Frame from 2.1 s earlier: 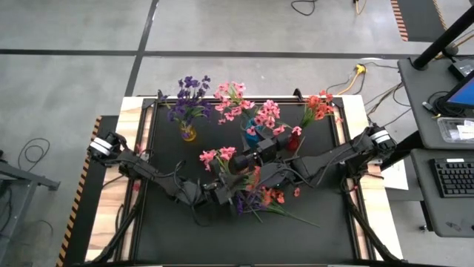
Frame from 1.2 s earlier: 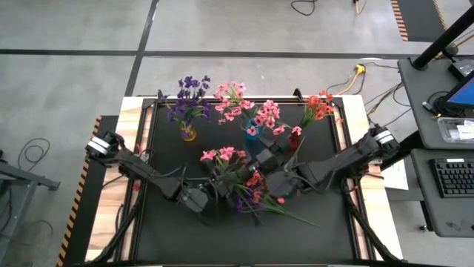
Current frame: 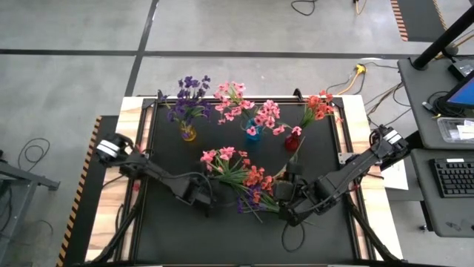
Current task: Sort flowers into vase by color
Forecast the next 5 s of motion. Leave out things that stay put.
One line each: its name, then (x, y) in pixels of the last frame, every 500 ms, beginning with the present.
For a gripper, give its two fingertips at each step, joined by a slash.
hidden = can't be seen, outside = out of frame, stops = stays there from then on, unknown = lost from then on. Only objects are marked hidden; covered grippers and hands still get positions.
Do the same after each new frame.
orange flower bunch: (242, 176) (241, 173) (242, 175) (256, 194) (263, 205) (259, 203) (278, 160) (296, 127) (304, 117) (309, 112) (309, 112)
left gripper: (205, 176)/(210, 191) (206, 179)/(208, 183) (202, 179)/(204, 182) (226, 188)/(227, 192) (239, 193)/(240, 199) (237, 190)/(238, 202) (232, 189)/(230, 206) (228, 180)/(225, 199) (224, 164)/(225, 183) (222, 155)/(225, 174) (223, 155)/(225, 174)
right gripper: (272, 189)/(277, 203) (272, 189)/(277, 203) (271, 189)/(276, 203) (259, 192)/(261, 209) (252, 196)/(251, 210) (249, 199)/(249, 206) (274, 172)/(274, 175) (292, 149)/(292, 152) (293, 143)/(294, 146) stops

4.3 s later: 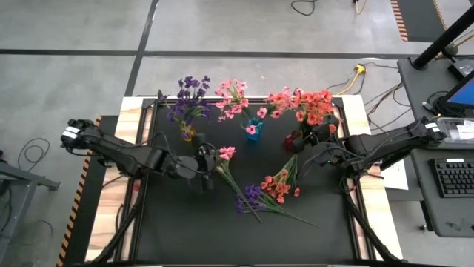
orange flower bunch: (309, 112) (309, 112) (309, 113) (311, 113) (312, 114) (311, 115) (310, 116) (308, 118) (309, 122) (311, 124) (311, 127)
right gripper: (294, 139)/(295, 142) (294, 139)/(295, 142) (294, 139)/(295, 142) (294, 139)/(295, 142) (293, 139)/(294, 142) (292, 139)/(293, 142) (290, 140)/(291, 143) (288, 142)/(289, 145) (287, 146)/(288, 150) (289, 148)/(293, 158) (293, 150)/(297, 165)

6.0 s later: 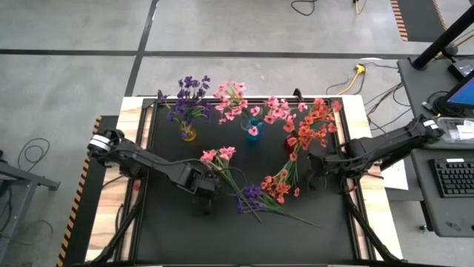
left gripper: (208, 185)/(210, 204) (193, 190)/(194, 208) (177, 194)/(179, 211) (172, 206)/(177, 222) (196, 205)/(200, 222) (202, 213)/(205, 230) (203, 217)/(206, 233) (201, 215)/(205, 231) (198, 213)/(203, 229) (195, 212)/(200, 228) (200, 211)/(205, 228)
right gripper: (298, 159)/(302, 176) (286, 175)/(290, 191) (273, 190)/(278, 205) (252, 192)/(257, 208) (242, 191)/(247, 207) (249, 194)/(254, 209) (255, 197)/(260, 212) (264, 204)/(269, 218) (276, 209)/(278, 224) (288, 208)/(284, 223) (284, 210)/(283, 214)

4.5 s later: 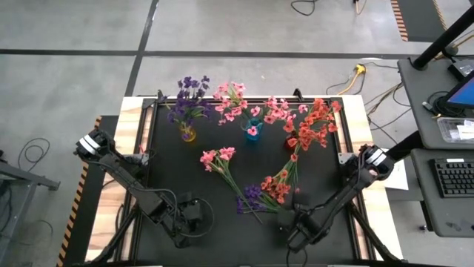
purple flower bunch: (263, 204) (262, 202) (264, 201) (261, 201) (258, 202) (253, 206) (248, 212) (242, 211) (239, 203) (243, 206) (243, 207)
left gripper: (195, 212)/(200, 228) (200, 211)/(205, 228) (201, 212)/(206, 228) (205, 212)/(208, 229) (209, 212)/(211, 230) (221, 203)/(222, 222) (234, 191)/(235, 211) (240, 190)/(240, 205) (239, 194)/(239, 200) (235, 185)/(236, 188) (227, 174)/(228, 177)
right gripper: (288, 208)/(284, 223) (284, 210)/(283, 214) (285, 202)/(285, 205) (288, 200)/(288, 203) (290, 198)/(291, 201) (277, 201)/(277, 204) (259, 204)/(260, 207) (249, 203)/(249, 206) (247, 196)/(246, 208) (254, 185)/(251, 203) (263, 176)/(259, 195)

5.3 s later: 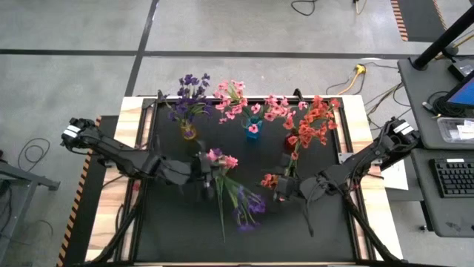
purple flower bunch: (238, 199) (235, 206) (230, 214) (228, 220) (228, 211) (228, 193) (228, 176) (168, 109) (154, 75) (149, 68) (132, 50)
left gripper: (219, 171)/(220, 174) (209, 191)/(209, 194) (207, 202)/(206, 205) (209, 204)/(207, 207) (205, 197)/(204, 200) (200, 185)/(199, 188) (195, 173)/(195, 176) (177, 133)/(178, 136) (177, 105)/(179, 108) (175, 99)/(176, 102) (156, 82)/(158, 85)
right gripper: (267, 174)/(263, 193) (266, 173)/(261, 192) (266, 172)/(261, 190) (265, 169)/(261, 188) (265, 168)/(261, 187) (264, 168)/(260, 186) (264, 168)/(260, 186) (259, 152)/(255, 167) (260, 144)/(254, 156) (261, 139)/(257, 153) (261, 136)/(259, 152)

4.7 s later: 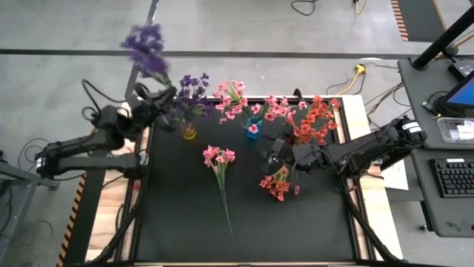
purple flower bunch: (150, 59) (119, 43) (124, 44) (148, 45) (151, 47) (159, 65) (174, 72) (181, 79) (187, 85) stops
left gripper: (173, 90)/(174, 93) (144, 77)/(147, 79) (144, 79)/(147, 81) (159, 77)/(161, 79) (164, 83)/(166, 85) (170, 97)/(173, 99) (179, 103)/(180, 106) (181, 108)/(182, 111) (183, 111)/(185, 114) (183, 111)/(185, 115) (182, 110)/(186, 119)

